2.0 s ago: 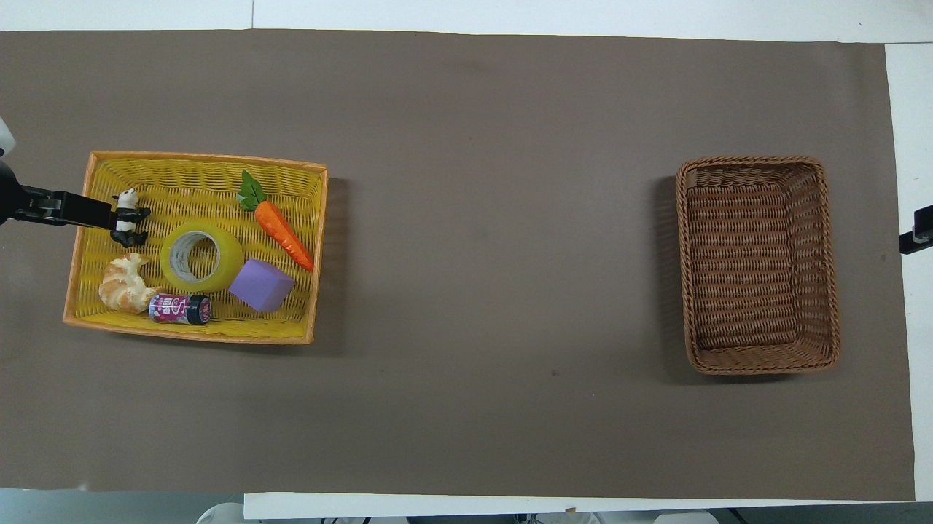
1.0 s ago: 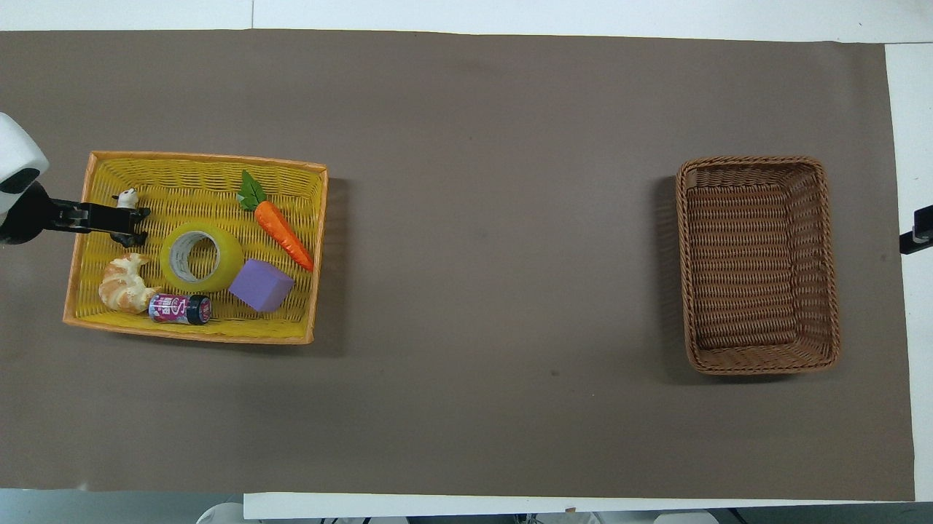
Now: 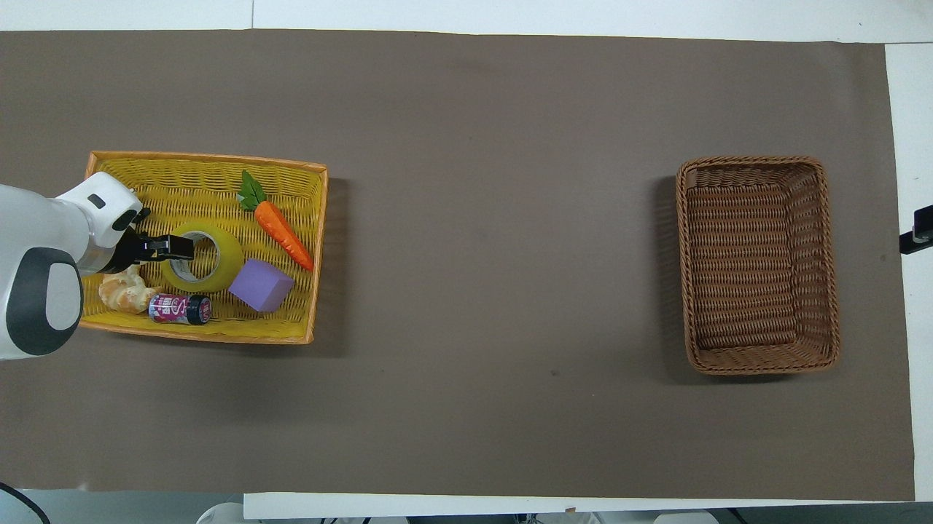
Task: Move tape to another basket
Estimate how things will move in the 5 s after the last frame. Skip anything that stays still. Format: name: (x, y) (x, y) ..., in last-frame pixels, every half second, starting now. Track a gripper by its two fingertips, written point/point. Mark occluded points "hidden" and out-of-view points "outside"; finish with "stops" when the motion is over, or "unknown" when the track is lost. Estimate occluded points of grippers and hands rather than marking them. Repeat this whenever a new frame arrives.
yellow tape roll: (201, 258) (201, 258) (201, 258) (201, 258) (180, 215) (257, 197) (383, 204) (446, 218) stops
robot's left gripper: (187, 252)/(136, 256) (191, 257)/(152, 263) (190, 259)/(166, 263) (186, 262)/(174, 264) (160, 224)/(148, 227) (247, 207)/(236, 212) (377, 218)/(365, 224) (430, 236)/(418, 242) stops
robot's right gripper: outside/(906, 245) outside/(906, 245) outside/(906, 245) outside/(906, 245) outside/(906, 245) outside/(906, 245) outside/(906, 247) (910, 256)/(851, 250) (765, 229)/(735, 216) (608, 220)/(576, 206) (539, 220)/(502, 203)

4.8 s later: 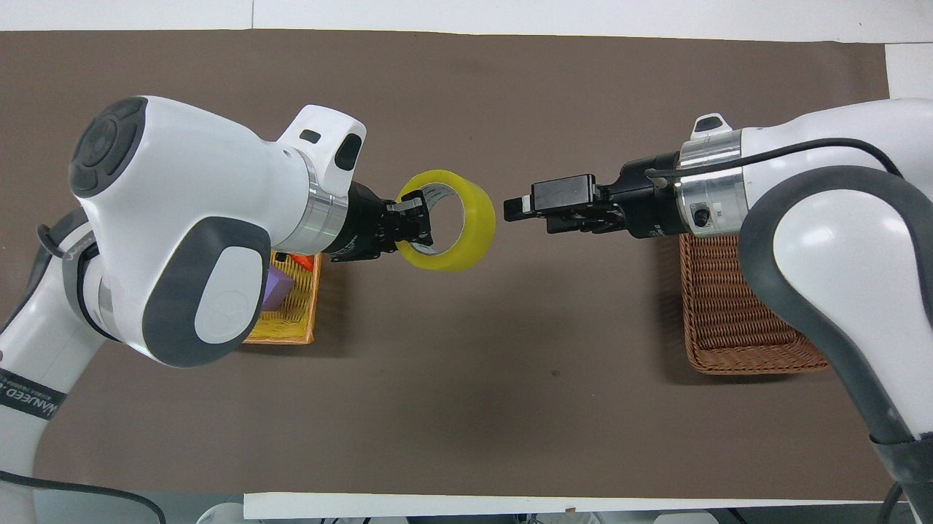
yellow tape roll: (445, 220) (443, 223) (441, 224) (439, 225) (438, 227) (435, 228) (433, 230) (505, 217) (662, 234) (751, 260) (746, 284)
robot's left gripper: (425, 236)/(412, 242) (423, 239)/(410, 245) (421, 239)/(408, 245) (420, 240)/(407, 246) (419, 243)/(406, 249) (415, 244)/(403, 250) (419, 242)/(399, 252) (372, 216)/(311, 246) (172, 178)/(110, 206) (73, 187)/(6, 201) (67, 191)/outside
robot's right gripper: (549, 223)/(511, 210) (513, 223)/(473, 204) (505, 225)/(466, 205) (490, 231)/(448, 214) (484, 230)/(447, 215) (479, 229)/(454, 219) (479, 230)/(455, 220) (533, 221)/(511, 209) (713, 223)/(698, 213) (794, 264)/(785, 258) (772, 284)/(761, 284)

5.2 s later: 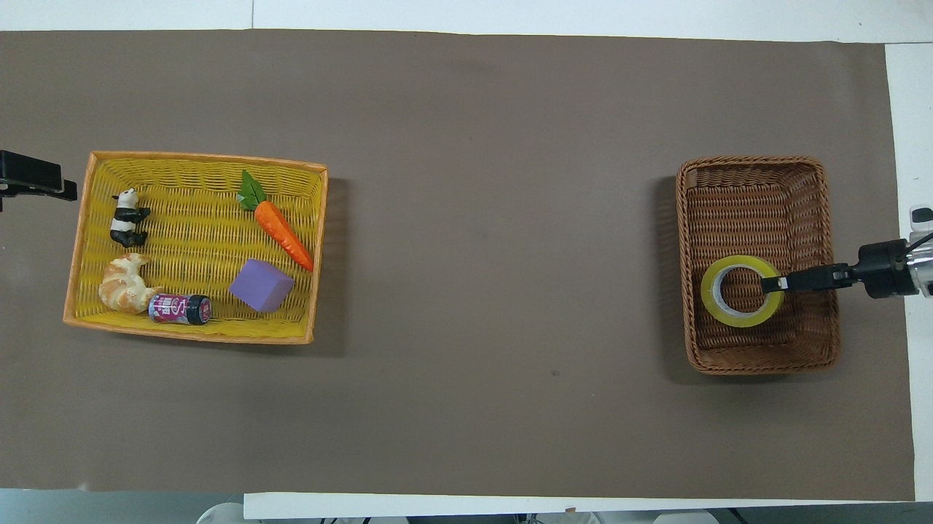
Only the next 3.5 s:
robot's left gripper: (67, 191)/outside (70, 191)/outside (66, 197)/outside (75, 226)/(2, 231) (67, 233)/outside (62, 223)/outside stops
robot's right gripper: (770, 284)/(760, 285) (795, 279)/(772, 284) (843, 231)/(806, 248) (898, 235)/(840, 240) outside/(901, 268) outside/(881, 254) outside/(899, 240) outside/(898, 239)

